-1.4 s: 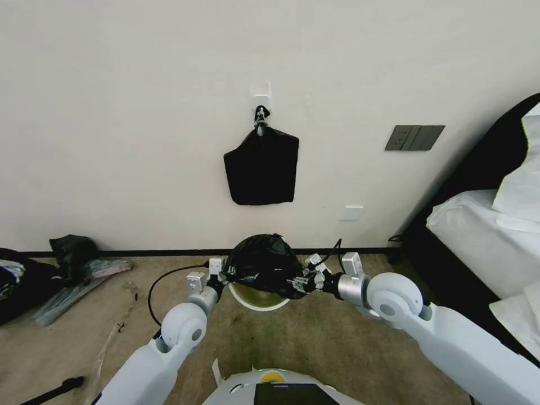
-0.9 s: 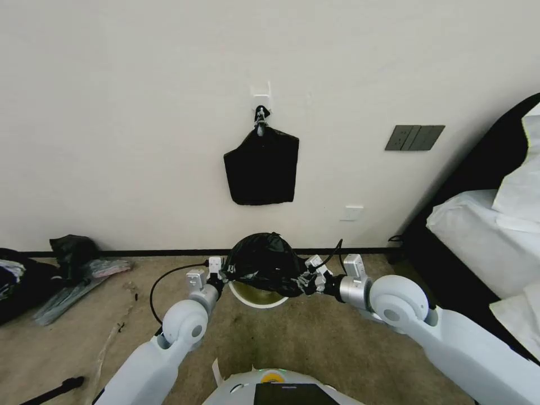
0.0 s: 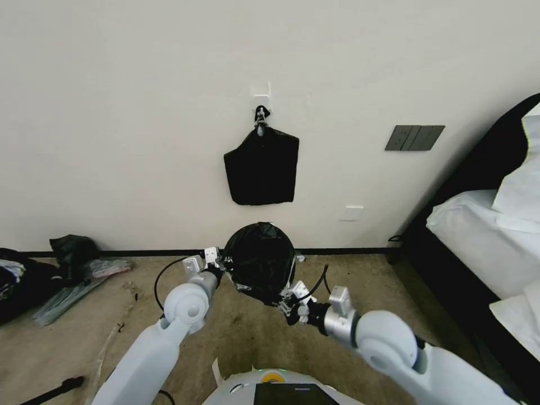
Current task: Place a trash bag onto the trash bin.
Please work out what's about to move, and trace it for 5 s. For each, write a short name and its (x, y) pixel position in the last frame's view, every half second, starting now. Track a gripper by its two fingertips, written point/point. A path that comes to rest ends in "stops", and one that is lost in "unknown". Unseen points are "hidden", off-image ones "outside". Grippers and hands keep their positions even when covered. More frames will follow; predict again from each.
black trash bag: (260, 262) (266, 266) (262, 263) (264, 265) (258, 263) (251, 260) (261, 268) (267, 272) (272, 273) (275, 273) (278, 273)
round trash bin: (261, 266) (267, 268) (262, 265) (264, 266) (257, 263) (251, 261) (261, 270) (267, 275) (272, 274) (275, 274) (278, 275)
robot's left gripper: (231, 254)/(232, 253) (238, 256)/(239, 255) (234, 253)/(235, 252) (236, 255)/(237, 254) (230, 255)/(231, 255) (223, 253)/(223, 253) (233, 261)/(233, 261) (239, 262)/(239, 262) (243, 261)/(244, 261) stops
robot's right gripper: (268, 296)/(268, 296) (261, 300)/(261, 300) (264, 302)/(264, 302) (267, 303)/(267, 303) (270, 301)/(266, 303) (283, 293)/(266, 305) (290, 273)/(272, 281) (272, 275)/(268, 276) (269, 274)/(269, 275) (266, 274)/(266, 274) (264, 272)/(264, 272)

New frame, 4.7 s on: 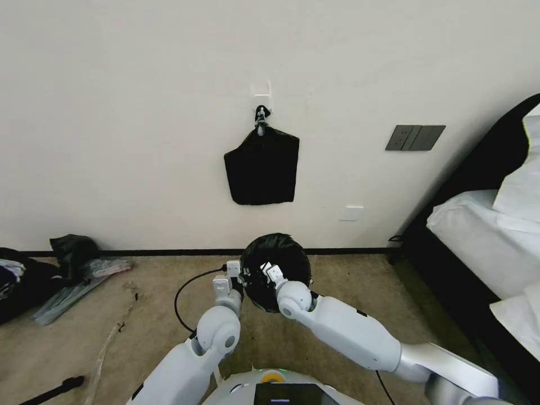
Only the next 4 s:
black trash bag: (276, 273) (279, 274) (276, 275) (272, 276) (267, 278) (263, 281) stops
round trash bin: (276, 274) (279, 275) (276, 276) (272, 278) (267, 280) (263, 283) stops
robot's left gripper: (245, 262)/(246, 262) (248, 262)/(249, 262) (248, 262)/(249, 262) (243, 264)/(244, 264) (239, 274)/(240, 274) (235, 280)/(236, 279) (223, 277)/(238, 273) (189, 259)/(217, 259) (182, 262)/(214, 262)
robot's right gripper: (264, 274)/(264, 274) (265, 272)/(265, 272) (265, 272)/(265, 272) (263, 267)/(254, 272) (278, 255)/(256, 267) (301, 248)/(276, 256) (305, 249)/(280, 255) (340, 249)/(312, 251) (358, 255)/(324, 258)

